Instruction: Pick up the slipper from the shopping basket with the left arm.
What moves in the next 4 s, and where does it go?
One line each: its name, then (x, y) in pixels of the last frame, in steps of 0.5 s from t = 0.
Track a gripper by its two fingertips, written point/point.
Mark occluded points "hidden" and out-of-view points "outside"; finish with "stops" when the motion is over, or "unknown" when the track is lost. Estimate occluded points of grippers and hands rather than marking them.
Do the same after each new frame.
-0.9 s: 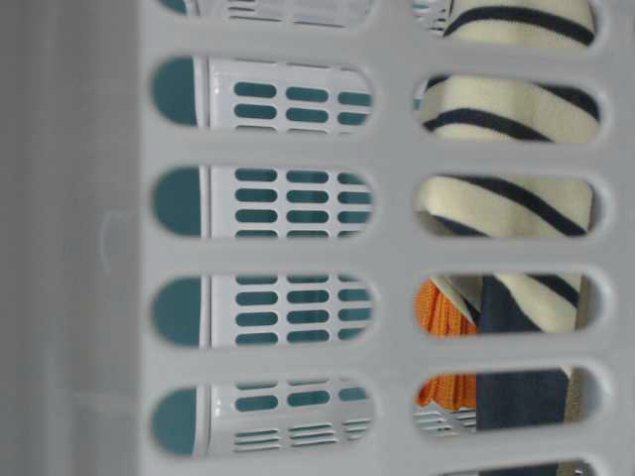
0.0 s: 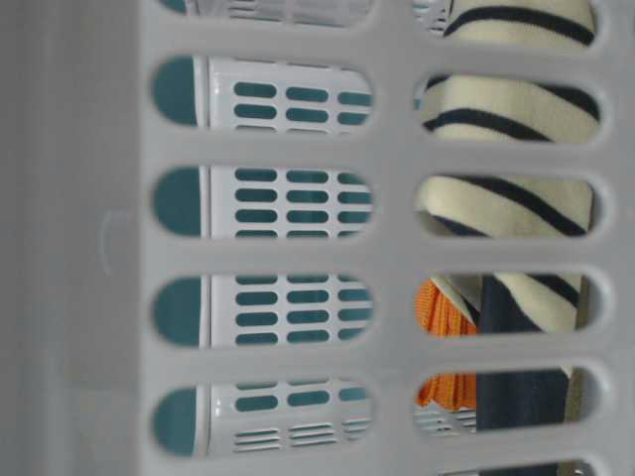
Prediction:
cream and navy striped slipper: (522, 243) (522, 243) (522, 243) (530, 243) (518, 265) (129, 266) (119, 262) (133, 255) (161, 248)
black and white robot gripper: outside outside (349, 178)/(340, 138) (542, 183)/(525, 160) (517, 241)/(507, 212) (122, 233)/(115, 206) (111, 230)/(104, 203) (124, 223)/(117, 196) (149, 213)/(142, 186)

